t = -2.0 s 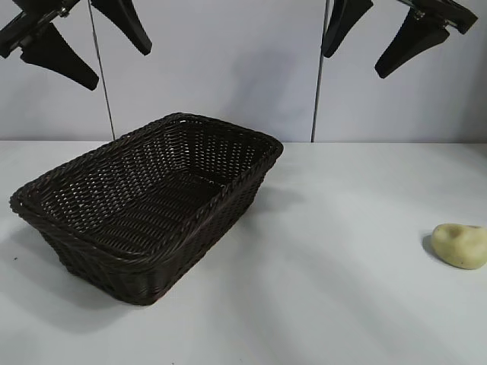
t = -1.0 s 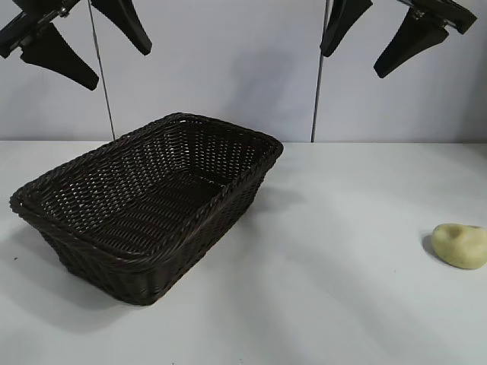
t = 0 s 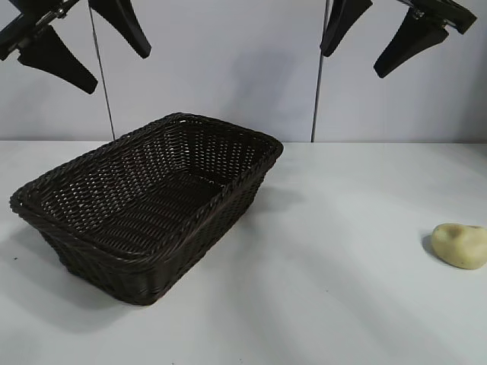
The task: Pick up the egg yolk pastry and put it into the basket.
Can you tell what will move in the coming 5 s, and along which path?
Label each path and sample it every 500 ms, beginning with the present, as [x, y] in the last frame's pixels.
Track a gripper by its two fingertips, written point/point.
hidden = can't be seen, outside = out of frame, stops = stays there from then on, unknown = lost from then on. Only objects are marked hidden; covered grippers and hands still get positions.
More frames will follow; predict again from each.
dark wicker basket: [147, 205] [147, 205] [147, 205] [147, 205] [147, 205] [147, 205] [147, 205] [147, 205] [152, 207] [174, 203] [194, 165]
robot's left gripper: [112, 94]/[150, 71] [86, 107]/[128, 84] [39, 108]/[89, 81] outside/[57, 163] outside/[42, 217] outside/[43, 212] [4, 281]/[54, 237] [47, 320]/[93, 279] [69, 301]/[79, 292] [83, 288]/[91, 280] [96, 233]/[104, 226]

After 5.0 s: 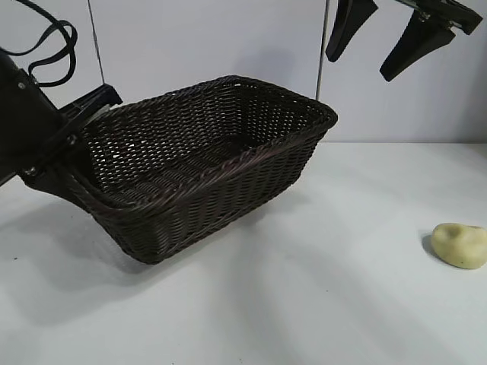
dark wicker basket: [194, 165] [203, 172] [208, 182] [208, 195] [210, 203] [212, 210] stops
robot's left gripper: [96, 233]/[104, 226] [92, 223]/[101, 218] [104, 197]/[112, 195] [114, 206]/[121, 204] [123, 227]/[130, 225] [113, 229]/[149, 219] [108, 225]/[149, 214] [94, 166]/[137, 155] [117, 106]/[159, 84] [121, 104]/[162, 80] [121, 104]/[162, 80]
robot's right gripper: [345, 65]/[381, 77] [345, 65]/[381, 77] [345, 65]/[381, 77] [345, 65]/[381, 77] [345, 65]/[381, 77] [345, 65]/[381, 77] [345, 65]/[381, 77] [345, 65]/[381, 77] [345, 65]/[381, 77] [346, 65]/[381, 77] [354, 72]/[390, 83]

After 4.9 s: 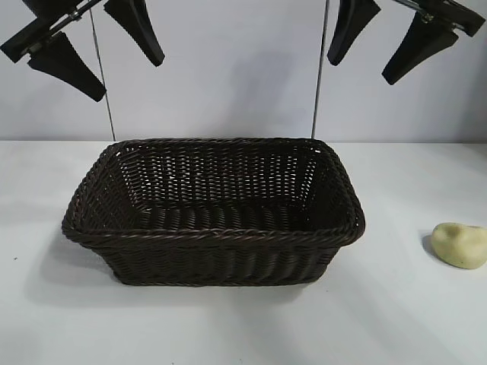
pale yellow egg yolk pastry: [460, 246] [460, 246] [460, 246] [460, 246] [460, 246] [463, 245] [464, 231] [463, 168] [461, 105] [407, 108] [342, 127]
robot's right gripper: [347, 69]/[384, 81] [396, 83]/[435, 87] [465, 129]/outside [455, 186]/outside [446, 227]/[485, 233] [458, 248]/[475, 250] [466, 248]/[476, 249] [473, 177]/[482, 178] [466, 100]/[475, 102] [392, 100]/[401, 101] [308, 106]/[316, 107]

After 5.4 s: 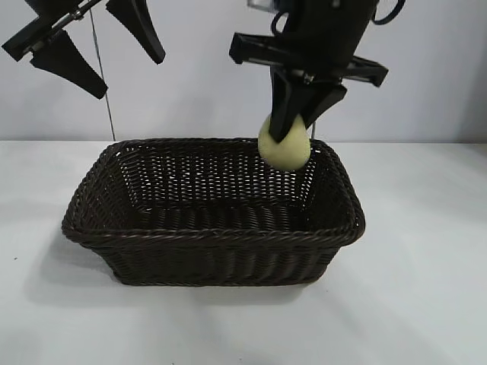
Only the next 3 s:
pale yellow egg yolk pastry: [284, 143] [265, 196] [262, 218] stops
robot's right gripper: [283, 136]/[291, 136] [260, 176]/[275, 177] [246, 155]/[280, 159] [287, 103]/[320, 110] [348, 69]/[381, 77] [357, 100]/[392, 107] [357, 100]/[392, 107]

